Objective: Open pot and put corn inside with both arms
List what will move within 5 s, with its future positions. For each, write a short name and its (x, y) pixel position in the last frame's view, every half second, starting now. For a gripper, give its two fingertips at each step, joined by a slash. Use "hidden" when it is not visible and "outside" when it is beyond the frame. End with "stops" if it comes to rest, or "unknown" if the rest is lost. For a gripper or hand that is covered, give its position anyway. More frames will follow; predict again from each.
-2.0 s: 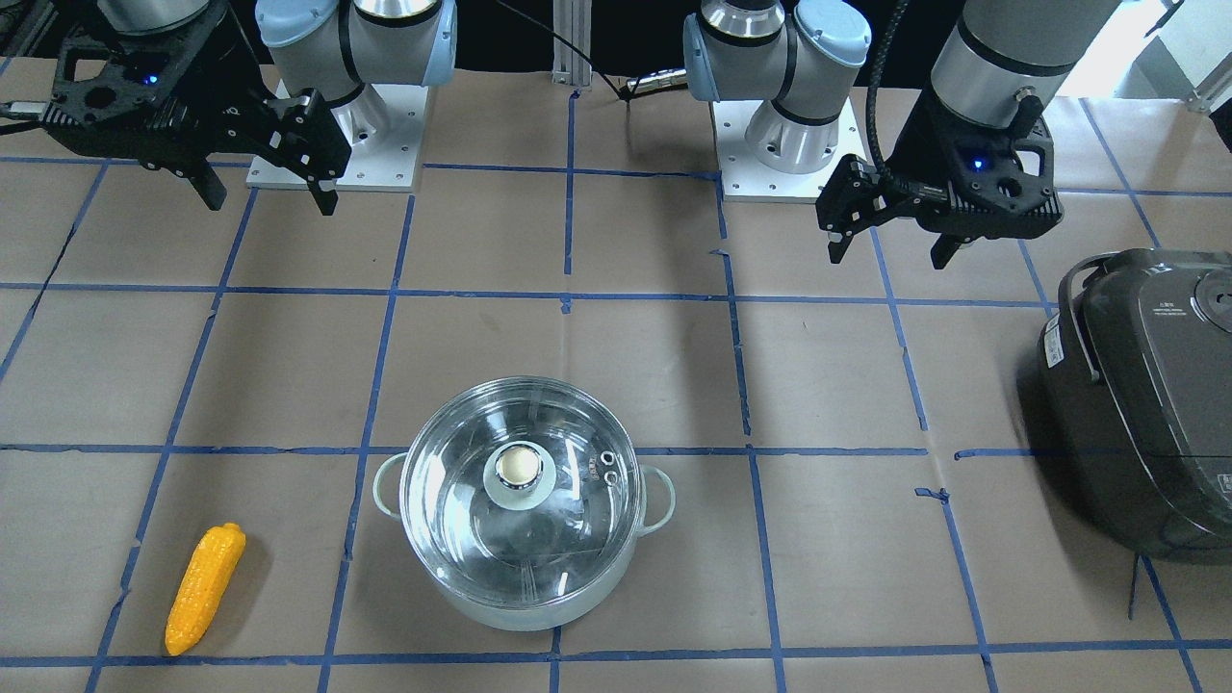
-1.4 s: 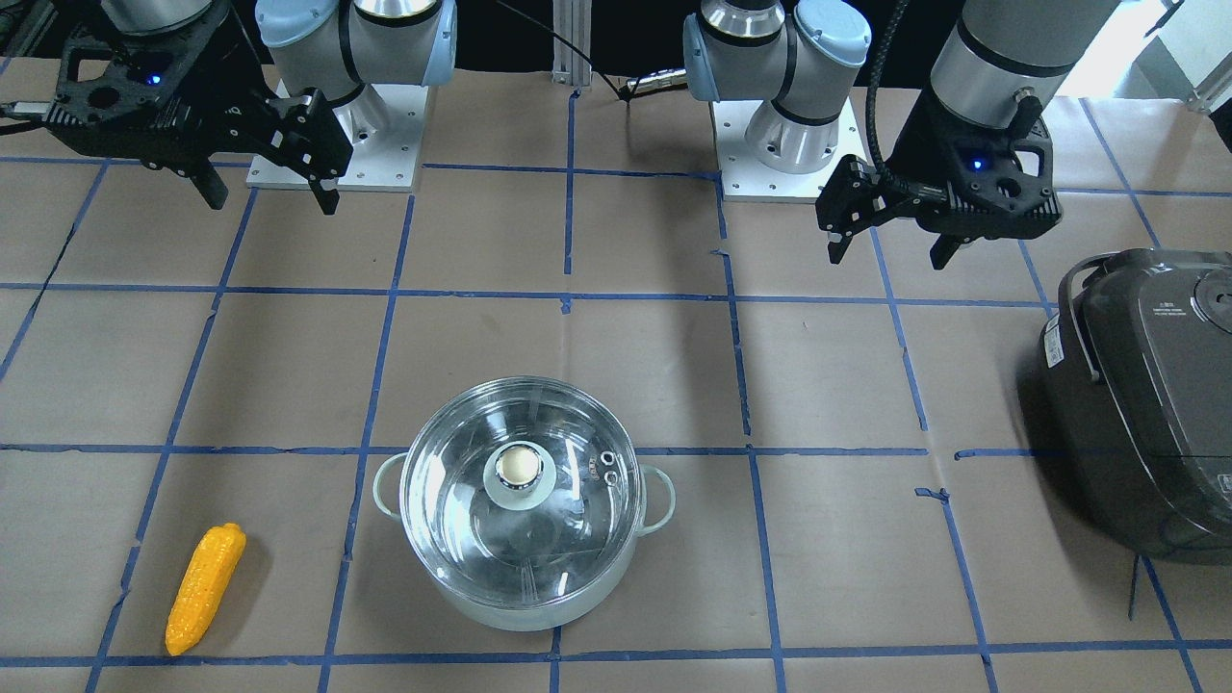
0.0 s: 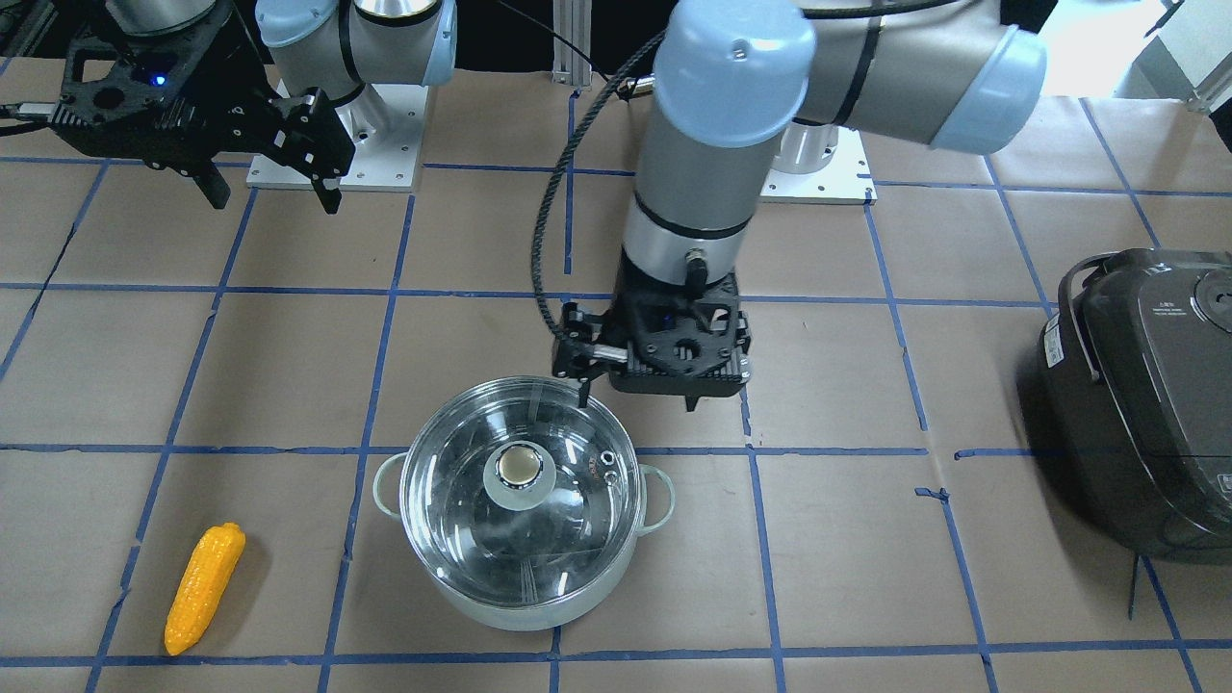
glass pot lid: (520, 489) (520, 489) (519, 491) (518, 493) (599, 501) (741, 512) (884, 524) (895, 532) (883, 547) (868, 560) (868, 560)
robot's left gripper: (651, 416)/(554, 415) (583, 451)/(489, 454) (565, 462)/(475, 466) (560, 468)/(474, 473) (541, 470)/(492, 472) (675, 467)/(622, 468) (908, 507)/(858, 506) (917, 529)/(875, 527) (903, 545)/(863, 542) (935, 539)/(864, 535) (961, 420)/(873, 414)

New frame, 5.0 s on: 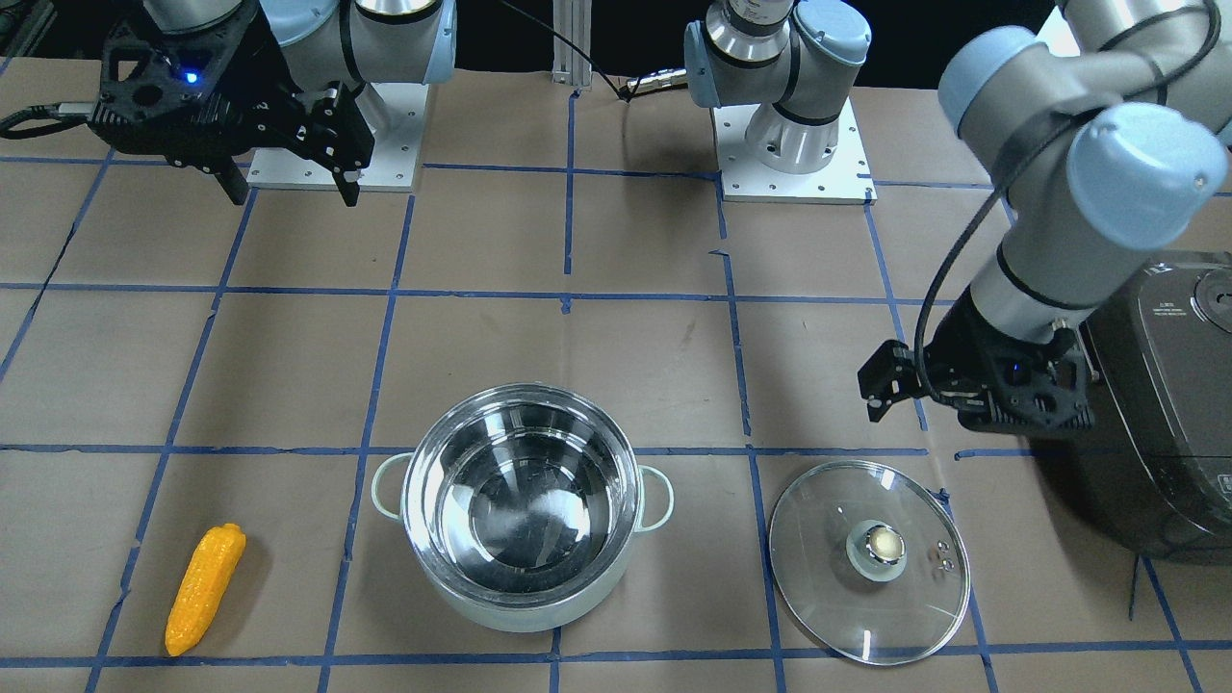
yellow corn cob: (204, 587) (204, 587) (204, 587) (204, 587) (204, 587) (204, 587) (204, 587) (284, 569) (396, 545) (495, 524) (510, 526)
robot's left gripper: (961, 420)/(873, 414) (902, 306)/(808, 291) (894, 288)/(798, 271) (898, 291)/(801, 274) (909, 304)/(808, 286) (903, 296)/(803, 277) (918, 268)/(818, 254) (931, 256)/(832, 244) (929, 263)/(830, 251) (917, 268)/(820, 253) (914, 265)/(817, 250)
robot's right gripper: (349, 201)/(246, 201) (347, 202)/(245, 202) (325, 216)/(223, 212) (232, 264)/(134, 253) (216, 412)/(125, 401) (254, 547)/(174, 539) (254, 566)/(187, 559) (227, 573)/(194, 569) (349, 516)/(310, 517) (530, 489)/(494, 494) (551, 513)/(519, 518)

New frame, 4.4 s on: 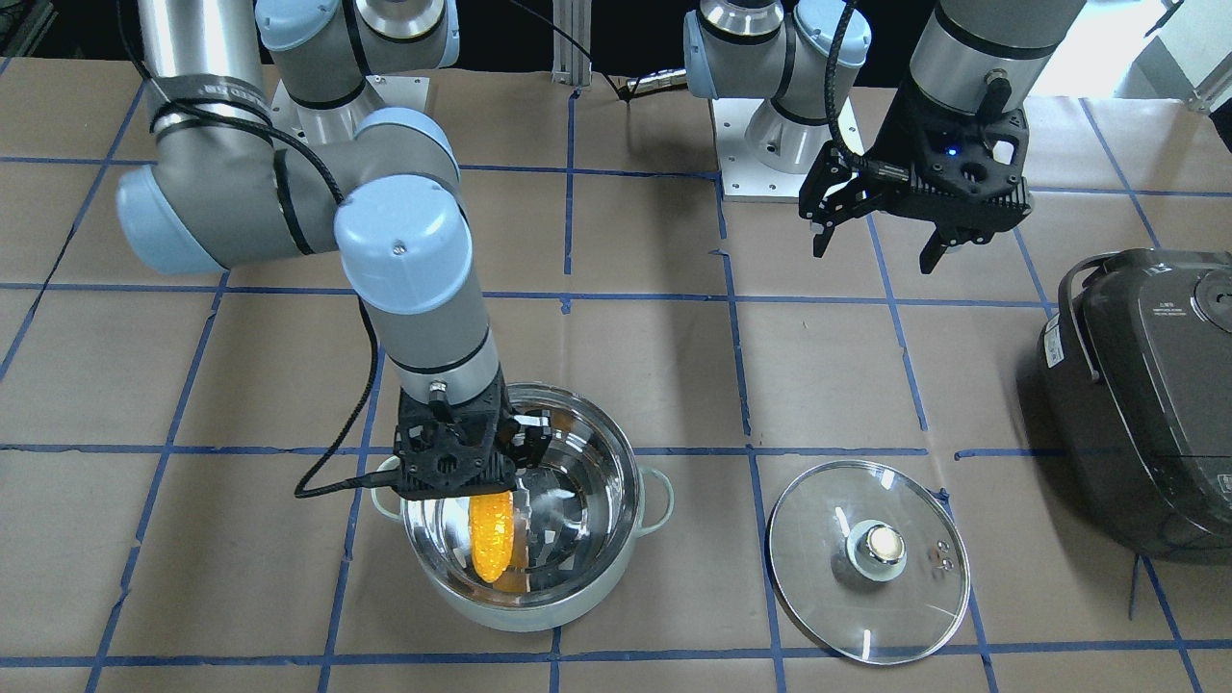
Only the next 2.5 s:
yellow corn cob: (493, 524) (508, 526) (523, 528) stops
robot's right gripper: (515, 485)/(478, 489) (551, 513)/(518, 518) (560, 502)/(503, 511) (521, 401)/(428, 411) (404, 242)/(304, 244) (374, 206)/(271, 204)

